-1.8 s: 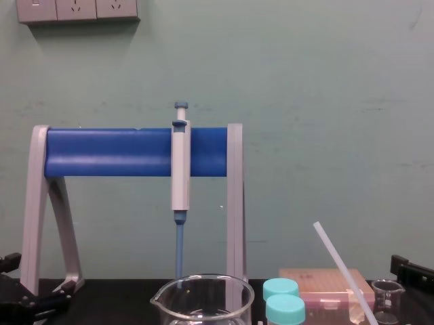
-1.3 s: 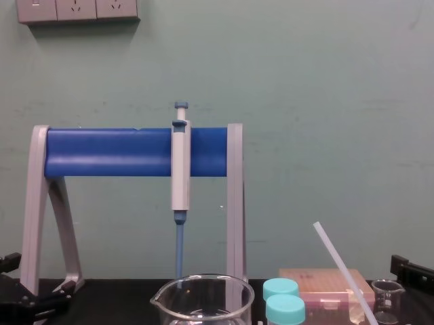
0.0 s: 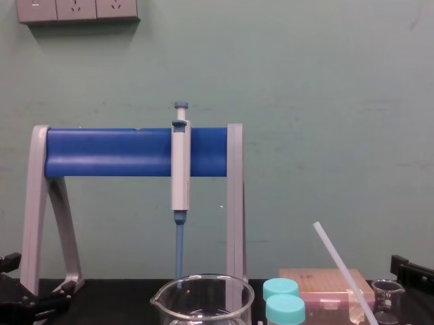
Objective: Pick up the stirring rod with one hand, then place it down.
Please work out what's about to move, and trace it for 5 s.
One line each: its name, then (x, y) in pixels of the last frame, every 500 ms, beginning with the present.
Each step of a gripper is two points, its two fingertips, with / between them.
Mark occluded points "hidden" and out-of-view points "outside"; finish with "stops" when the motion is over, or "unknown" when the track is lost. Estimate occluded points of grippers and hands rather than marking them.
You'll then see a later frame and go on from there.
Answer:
right black gripper: (394, 264)/(433, 251) (394, 264)/(433, 251) (393, 262)/(433, 249) (390, 260)/(433, 246) (376, 259)/(422, 245) (345, 259)/(394, 243) (321, 261)/(370, 244) (310, 264)/(355, 247) (303, 268)/(345, 251) (301, 271)/(343, 254) (302, 270)/(340, 255)

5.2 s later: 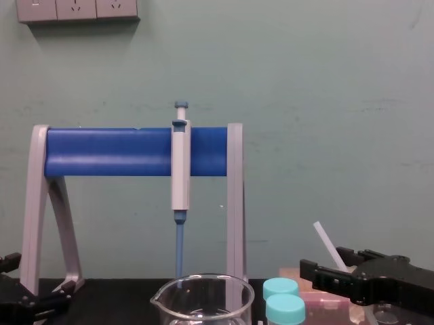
white stirring rod: (362, 303) (362, 303) (363, 303) (363, 303) (366, 273) (373, 234) (390, 203) (402, 210) (405, 220) stops
right black gripper: (303, 269)/(338, 255) (313, 266)/(330, 259) (321, 264)/(327, 261) (321, 264)/(327, 261) (326, 231)/(332, 228) (336, 186)/(344, 183) (358, 151)/(367, 148) (374, 157)/(383, 153) (376, 166)/(385, 162) stops

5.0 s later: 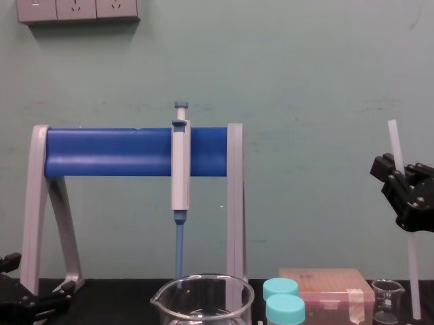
white stirring rod: (405, 220) (405, 220) (405, 220) (405, 220) (405, 220) (405, 220) (395, 224) (378, 243) (373, 268) (373, 285) (374, 289)
right black gripper: (375, 165)/(384, 162) (375, 165)/(384, 162) (375, 165)/(384, 162) (375, 165)/(384, 162) (375, 165)/(384, 162) (375, 165)/(384, 162) (365, 168)/(375, 165) (346, 189)/(355, 186) (339, 216)/(348, 213) (337, 235)/(345, 231) (337, 239)/(345, 236)

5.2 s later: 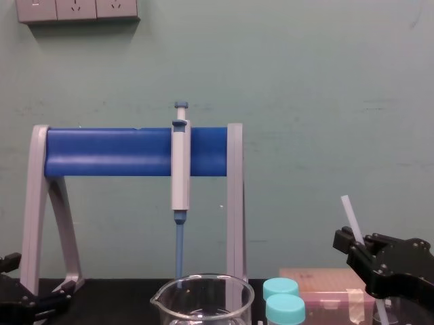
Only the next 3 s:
white stirring rod: (374, 288) (363, 289) (363, 295) (362, 300) stops
right black gripper: (337, 239)/(345, 236) (325, 241)/(349, 229) (330, 227)/(364, 212) (334, 213)/(379, 196) (357, 213)/(406, 195) (386, 230)/(433, 216) (385, 246)/(433, 232)

